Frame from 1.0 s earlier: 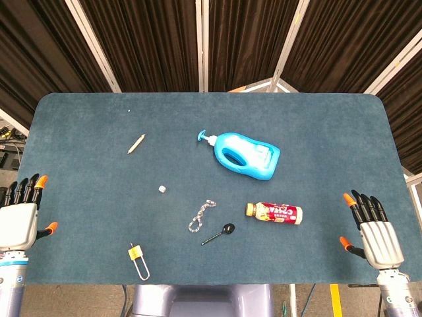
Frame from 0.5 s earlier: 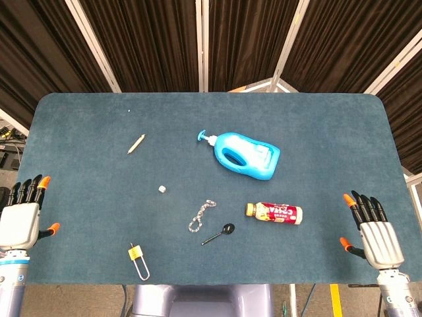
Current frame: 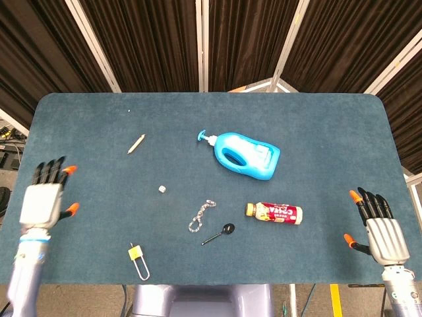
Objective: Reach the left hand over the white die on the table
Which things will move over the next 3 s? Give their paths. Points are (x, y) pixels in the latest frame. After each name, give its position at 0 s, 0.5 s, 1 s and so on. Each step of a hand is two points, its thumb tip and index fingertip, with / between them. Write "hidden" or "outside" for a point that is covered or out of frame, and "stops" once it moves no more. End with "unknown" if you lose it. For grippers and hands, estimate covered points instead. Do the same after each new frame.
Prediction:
white die: (162, 189) (162, 189) (162, 189) (162, 189) hidden (170, 182) (195, 190)
left robot hand: (78, 204)/(76, 167) (140, 180)/(147, 159) (151, 193)/(161, 171) (157, 199)/(168, 179) (163, 194)/(168, 186) (169, 187)/(173, 180) (177, 187)/(189, 163)
right robot hand: (345, 234)/(350, 191) (355, 228)/(364, 185) (359, 226)/(371, 184) (361, 226)/(373, 183) stops

